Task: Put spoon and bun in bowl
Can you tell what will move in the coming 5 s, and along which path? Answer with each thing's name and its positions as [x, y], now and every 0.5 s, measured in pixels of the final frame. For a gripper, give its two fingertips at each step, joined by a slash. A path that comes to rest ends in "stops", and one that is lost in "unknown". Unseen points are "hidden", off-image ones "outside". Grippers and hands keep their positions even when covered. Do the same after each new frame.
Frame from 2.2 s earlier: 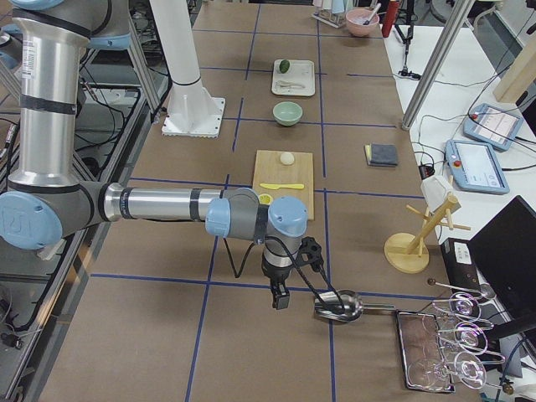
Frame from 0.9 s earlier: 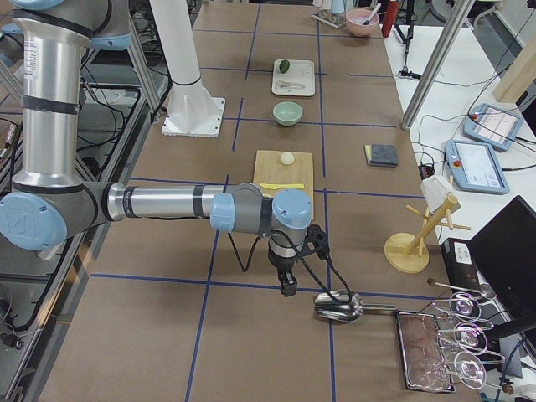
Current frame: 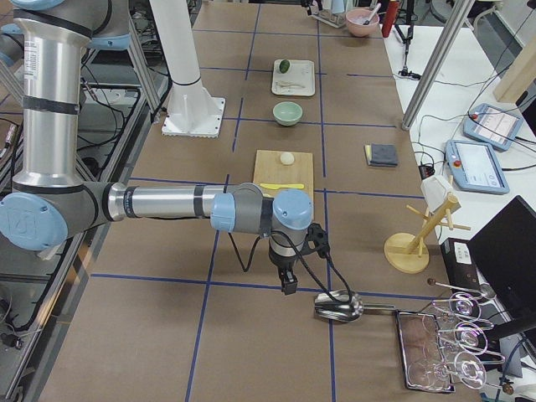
white spoon: [290, 85] [290, 85] [290, 85] [290, 85] [290, 85] [290, 84] [291, 85] [293, 87] [292, 96] [291, 109] [294, 110]
robot's left gripper: [320, 11]/[309, 16] [308, 33]/[302, 39] [298, 61]/[297, 66] [296, 77]/[295, 83] [295, 81]/[295, 87] [296, 84]/[295, 87] [297, 82]/[297, 84] [299, 84]/[299, 86] [302, 99]/[303, 100] [295, 107]/[297, 108] [294, 105]/[297, 109]

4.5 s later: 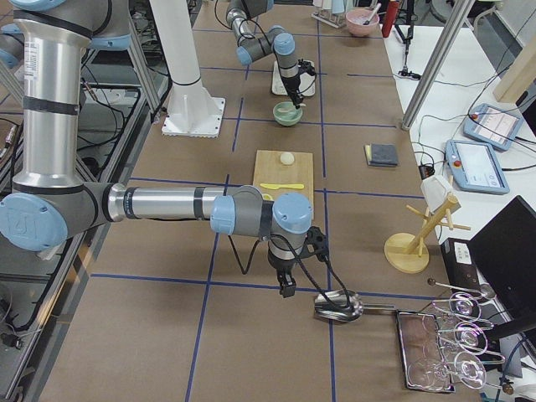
robot's left gripper: [295, 107]/[297, 108] [294, 105]/[297, 109] [296, 82]/[298, 92] [318, 37]/[311, 48] outside/[318, 8] outside outside stops
robot's right gripper: [275, 263]/[283, 291] [275, 263]/[284, 291] [280, 256]/[289, 284] [287, 224]/[301, 250] [292, 187]/[305, 210] [290, 161]/[298, 183] [287, 150]/[292, 168] [287, 144]/[291, 159] [286, 150]/[290, 163] [284, 153]/[287, 163] [285, 157]/[286, 160]

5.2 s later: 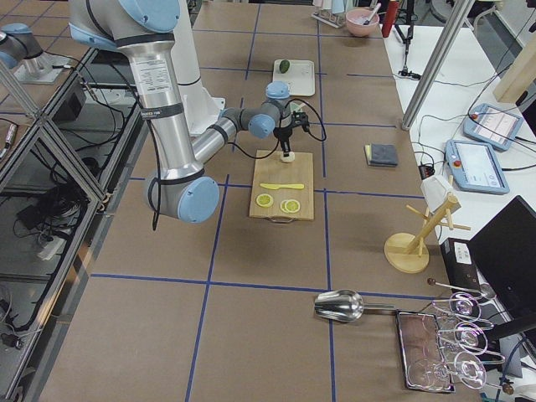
white round bun: [287, 157] [287, 132] [287, 113] [286, 113] [286, 117] stops
robot's right gripper: [286, 155]/[286, 156] [288, 128]/[288, 130] [286, 109]/[286, 110] [285, 112]/[285, 113] [285, 104]/[285, 114] [299, 104]/[301, 117] [317, 135]/[327, 150] [318, 190]/[327, 211] [292, 233]/[292, 260] [286, 238]/[283, 265] [285, 238]/[283, 266]

